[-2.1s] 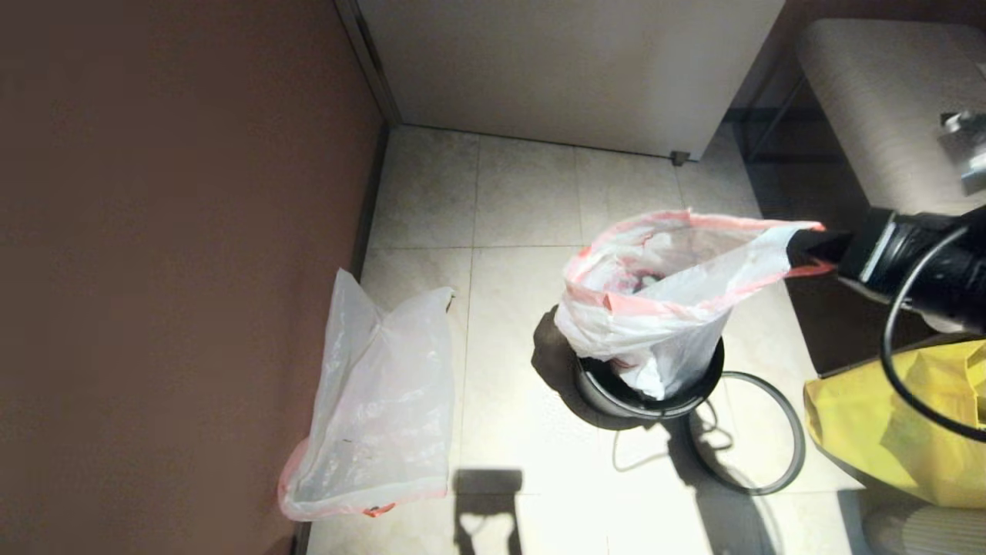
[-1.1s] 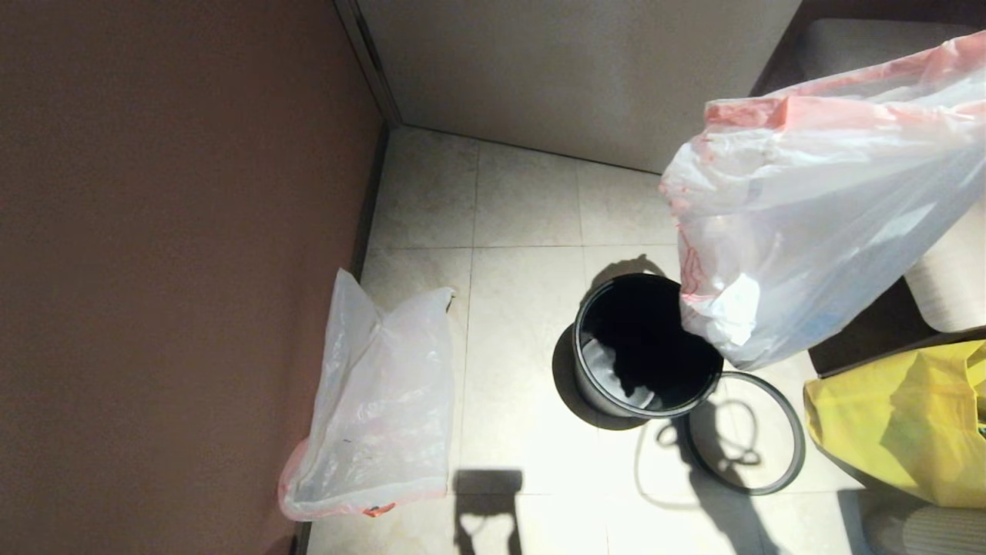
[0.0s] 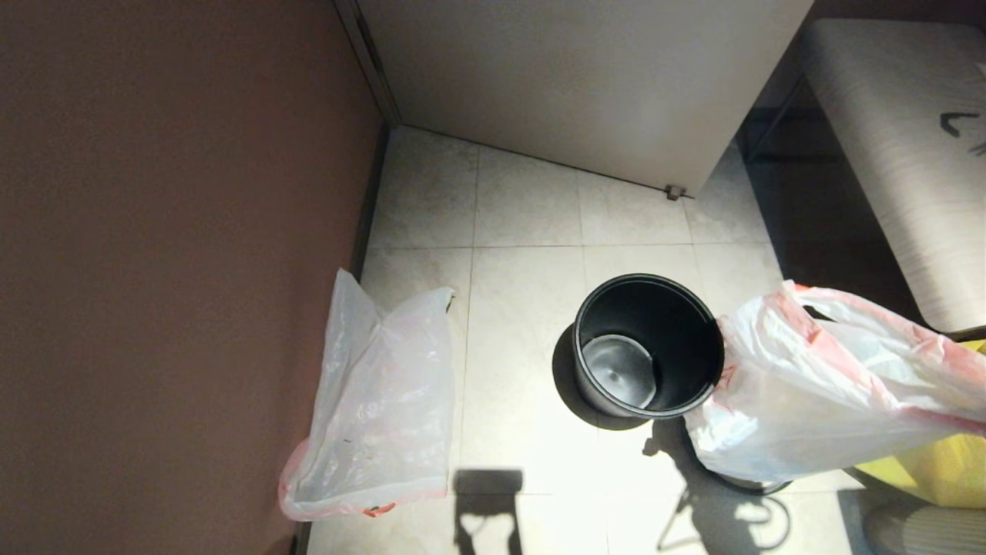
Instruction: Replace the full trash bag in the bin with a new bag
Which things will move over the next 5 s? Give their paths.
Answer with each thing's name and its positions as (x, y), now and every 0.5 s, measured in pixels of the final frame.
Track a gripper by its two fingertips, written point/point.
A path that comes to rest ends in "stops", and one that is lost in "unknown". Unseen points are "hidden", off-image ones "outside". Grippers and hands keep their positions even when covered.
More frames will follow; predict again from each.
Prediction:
full white trash bag: (824, 390) (857, 487) (831, 495) (800, 496) (775, 494) (754, 488) (732, 481) stops
robot's right gripper: outside outside outside outside (981, 550)/outside outside outside outside outside outside outside

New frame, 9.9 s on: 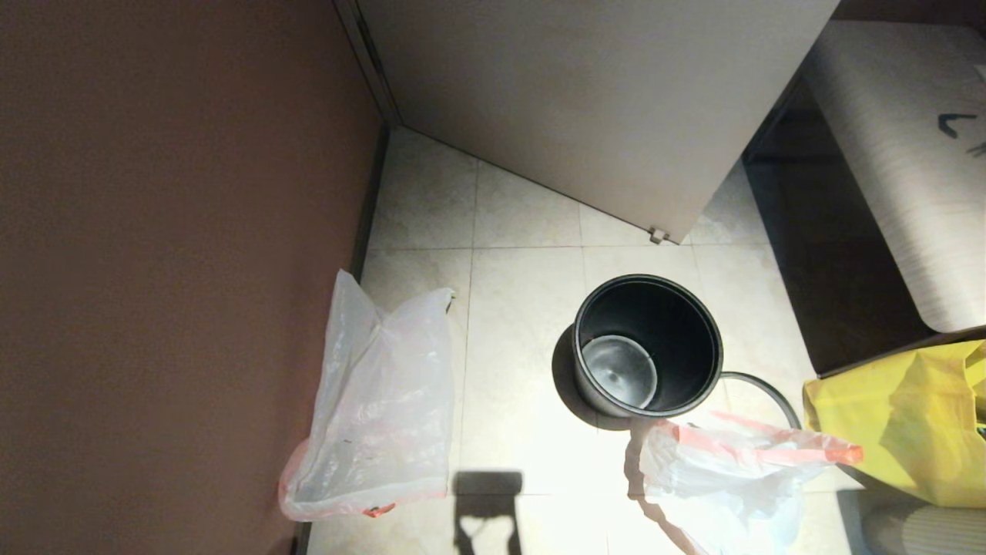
robot's left gripper: outside outside (137, 520)/(138, 521) (224, 506)/(225, 507) (285, 483)/(286, 484) (347, 472)/(348, 473) (377, 449)/(378, 450) (394, 415)/(415, 423) (401, 388)/(440, 400) (402, 375)/(444, 386) (410, 376)/(452, 386)

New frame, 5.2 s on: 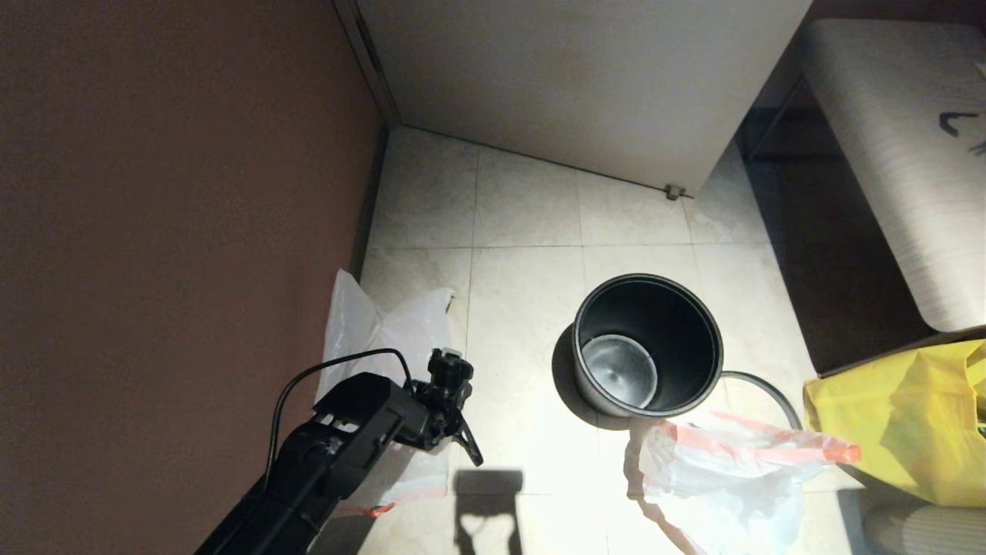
empty white trash bag: (377, 407) (376, 407) (373, 407) (373, 417) (376, 439) (402, 448) (441, 445) (500, 436) (573, 413) (612, 401) (631, 390)
gray door: (578, 83) (564, 73) (555, 66) stops
robot's left gripper: (410, 382)/(452, 393) (397, 380)/(440, 390) (400, 386)/(423, 391) (403, 400)/(404, 400) (399, 421)/(400, 421) (409, 435)/(410, 436) (435, 486)/(436, 487) (510, 433)/(512, 433) (586, 379)/(588, 380) (643, 341)/(644, 341) (683, 382)/(684, 382)

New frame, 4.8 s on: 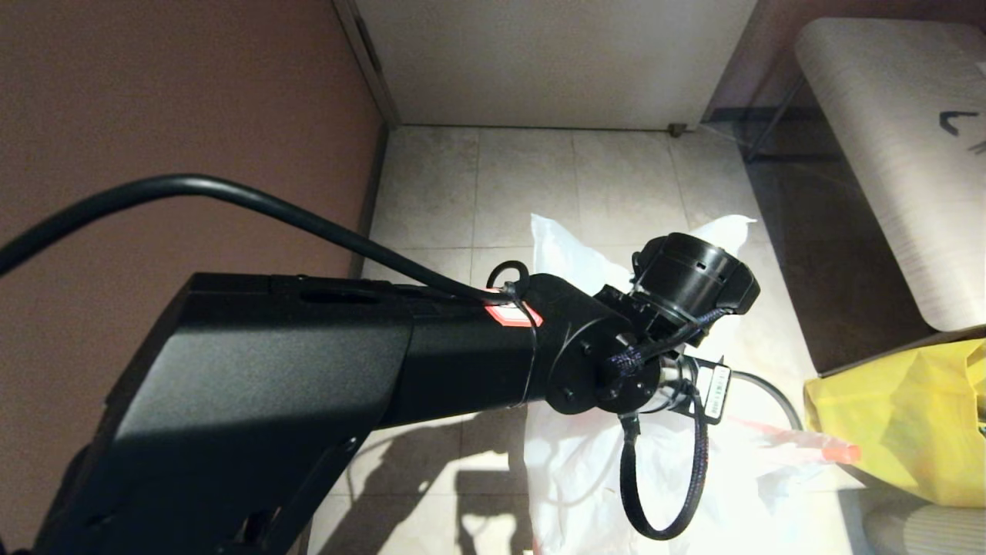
empty white trash bag: (635, 393) (626, 385) (621, 373) (626, 369) (632, 375) (632, 375) (633, 375) (633, 379) (633, 382) (632, 389) (632, 392)
robot's left gripper: (678, 379)/(680, 380) (662, 368)/(663, 368) (612, 348)/(613, 348) (619, 355)/(620, 356) (638, 362)/(639, 363) (627, 347)/(645, 362) (617, 304)/(663, 328) (611, 306)/(670, 333) (593, 321)/(659, 348) (602, 307)/(673, 329) (606, 328)/(643, 338)

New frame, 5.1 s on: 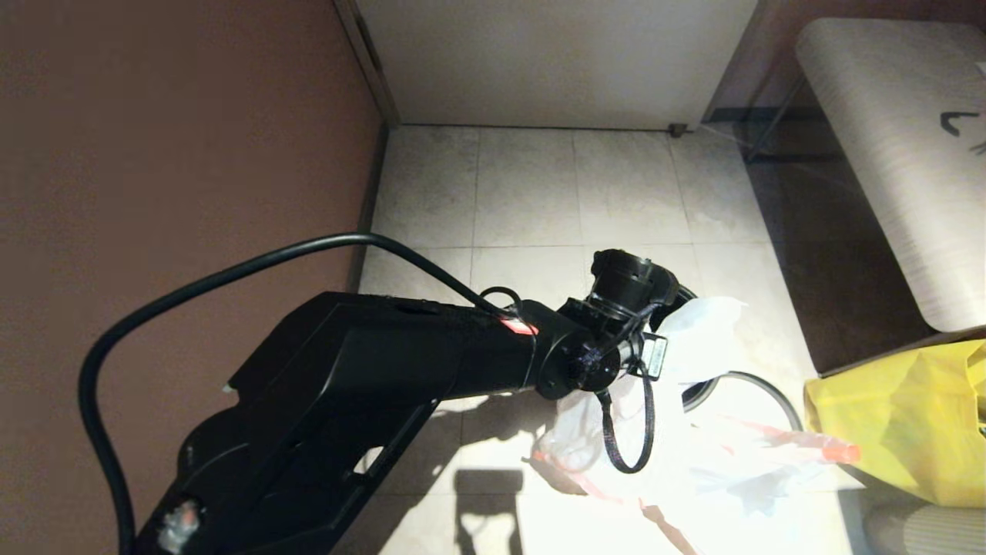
full white trash bag: (732, 481) (732, 481) (732, 481) (732, 481) (732, 481) (732, 481) (729, 482) (717, 484) (706, 487) (697, 488) (693, 489)
empty white trash bag: (632, 392) (632, 392) (632, 392) (632, 392) (632, 392) (629, 394) (611, 406) (566, 438) (522, 469) (481, 479) (448, 473)
black trash bin: (647, 347) (647, 347) (647, 347) (647, 347) (647, 347) (647, 347) (637, 359) (601, 403) (566, 447) (516, 464) (479, 458)
robot's left gripper: (618, 338)/(642, 346) (608, 312)/(609, 312) (549, 343)/(558, 344) (526, 345)/(567, 346) (553, 360)/(609, 364) (557, 362)/(613, 368) (566, 366)/(599, 370) (561, 382)/(568, 383) (493, 431)/(501, 432) (422, 448)/(430, 447) (393, 450)/(431, 447)

